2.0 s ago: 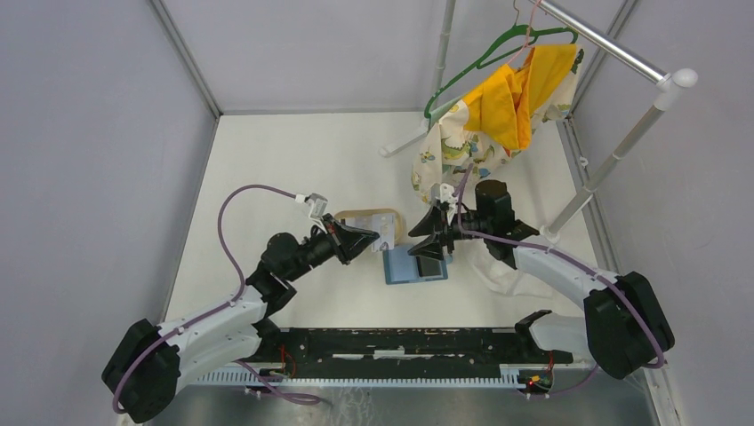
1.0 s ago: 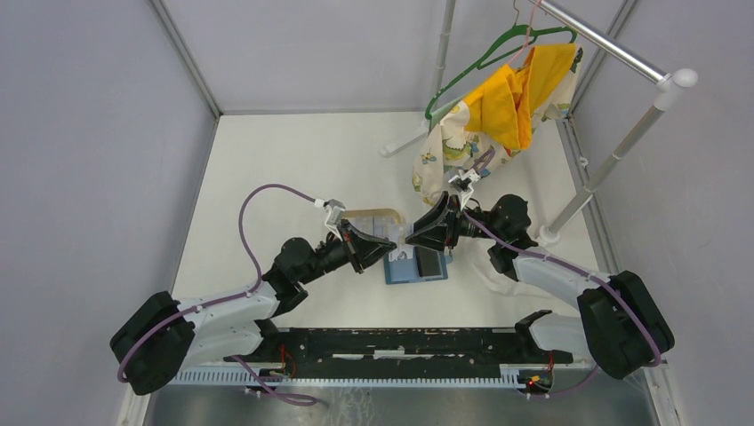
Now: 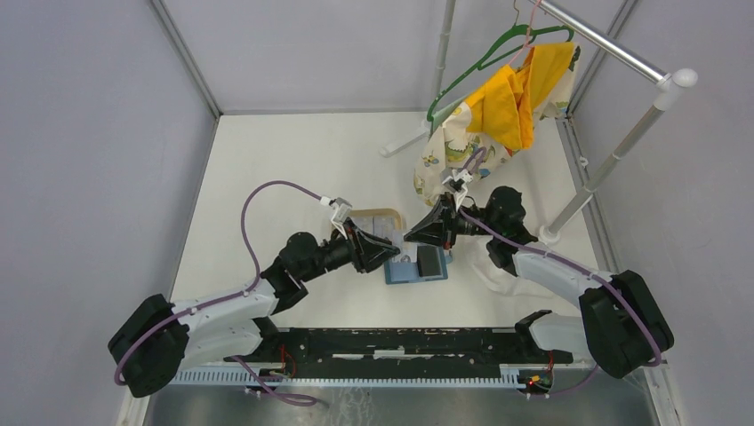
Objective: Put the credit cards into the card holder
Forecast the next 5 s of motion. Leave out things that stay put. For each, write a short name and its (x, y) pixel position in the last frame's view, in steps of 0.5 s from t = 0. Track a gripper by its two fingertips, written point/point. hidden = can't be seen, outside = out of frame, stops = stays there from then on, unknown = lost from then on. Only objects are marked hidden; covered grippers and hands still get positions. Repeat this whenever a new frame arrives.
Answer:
silver credit card: (405, 248) (424, 262) (430, 262) (430, 260) (429, 258) (429, 258) (427, 260) (424, 262) stops
robot's left gripper: (393, 243)/(399, 248) (365, 239)/(380, 244) (377, 258)/(388, 260) (377, 263)/(391, 265) stops
robot's right gripper: (405, 235)/(405, 235) (419, 251)/(419, 251) (429, 251)/(429, 251) (432, 246)/(432, 246) (432, 246)/(432, 246) (432, 245)/(432, 245) (430, 247)/(430, 247) (427, 250)/(427, 250) stops

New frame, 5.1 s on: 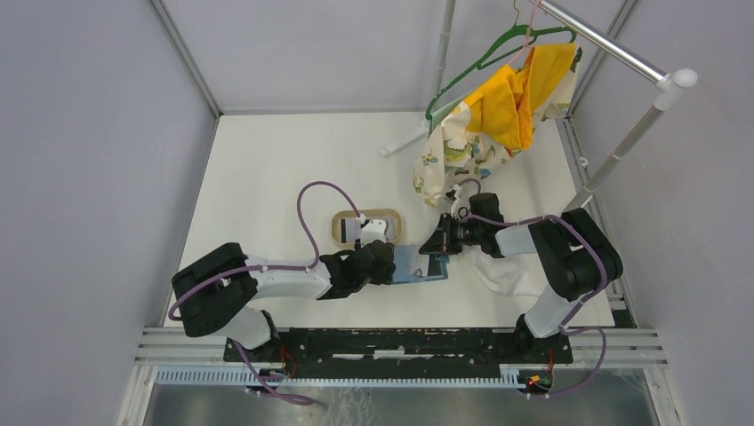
robot's left gripper: (377, 265)/(392, 268) (379, 264)/(395, 267) (382, 263)/(397, 265) (387, 261)/(402, 263) (425, 265)/(433, 267) (438, 265)/(441, 266) (429, 262)/(439, 264) (421, 260)/(437, 263) (418, 260)/(436, 263) (414, 255)/(433, 257) (417, 252)/(437, 254)

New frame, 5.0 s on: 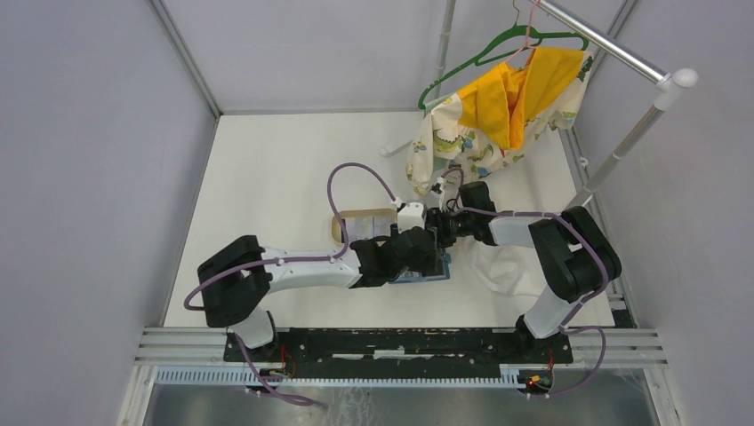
robot's left gripper: (416, 251)/(437, 253) (392, 251)/(413, 255) (370, 249)/(392, 252) (376, 251)/(396, 254) (382, 259)/(388, 259) (383, 261)/(388, 261) (384, 260)/(391, 261) (388, 264)/(398, 265) (394, 267)/(404, 267) (395, 267)/(405, 267) (405, 261)/(414, 261)
robot's right gripper: (412, 248)/(419, 246) (420, 241)/(425, 236) (432, 239)/(434, 229) (420, 270)/(417, 260) stops

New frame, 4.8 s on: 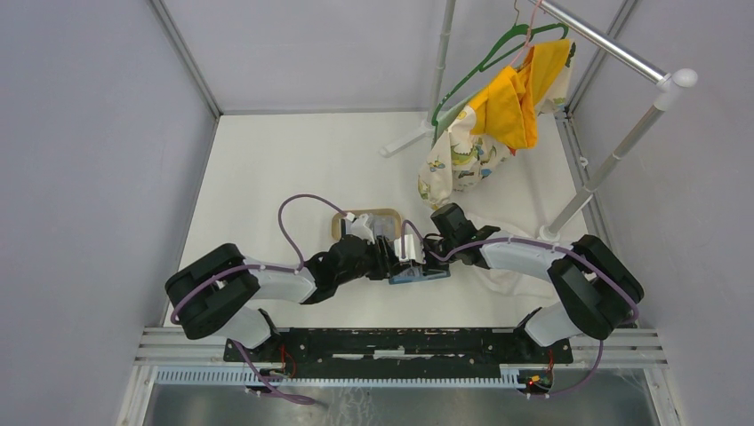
robot's left gripper: (400, 264)/(410, 264) (411, 262)/(419, 261) (421, 262)/(427, 260) (428, 260)/(434, 257) (422, 252)/(431, 251) (374, 232)/(397, 234) (357, 225)/(380, 223) (364, 227)/(384, 224) (381, 222)/(399, 218) (391, 224)/(407, 218) (377, 221)/(395, 216)
robot's right gripper: (417, 266)/(417, 265) (418, 265)/(418, 263) (423, 256)/(423, 255) (436, 246)/(436, 244) (438, 242)/(438, 238) stops

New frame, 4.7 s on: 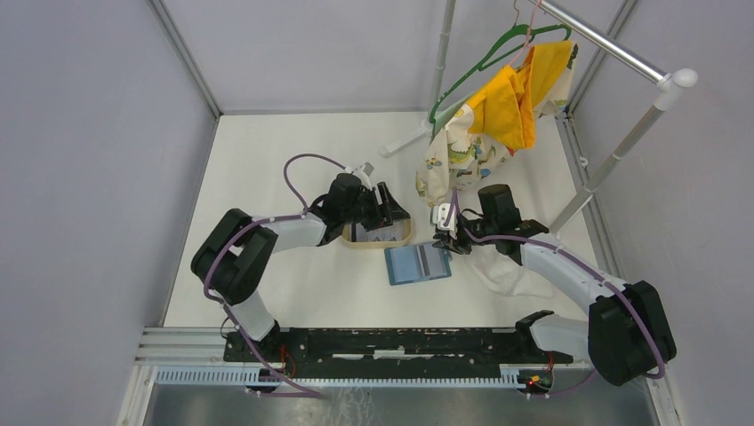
robot's left gripper: (393, 222)/(408, 216) (359, 221)/(382, 216) (363, 224)/(387, 220) (378, 224)/(400, 221) (390, 226)/(408, 222) (384, 226)/(404, 221) (384, 226)/(404, 222) (391, 227)/(406, 224) (394, 226)/(405, 222) (405, 227)/(414, 224) (399, 234)/(409, 230)
robot's right gripper: (433, 244)/(433, 238) (433, 245)/(433, 238) (433, 244)/(433, 238) (433, 244)/(433, 238) (433, 244)/(433, 238) (428, 240)/(429, 234) (421, 226)/(421, 223) (418, 236)/(418, 233) stops

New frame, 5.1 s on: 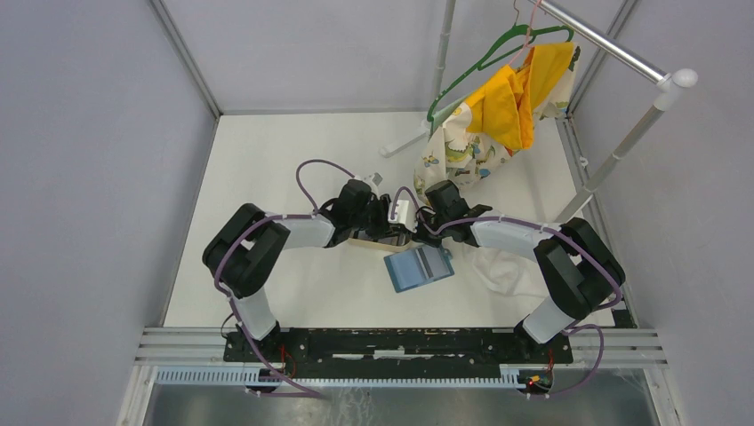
robot's left gripper: (399, 232)/(408, 229) (398, 227)/(403, 226) (394, 227)/(399, 226) (389, 232)/(396, 230) (397, 234)/(403, 232) (394, 234)/(399, 232) (386, 231)/(391, 229) (383, 228)/(385, 227) (379, 228)/(379, 228) (366, 221)/(366, 221) (361, 227)/(361, 227)

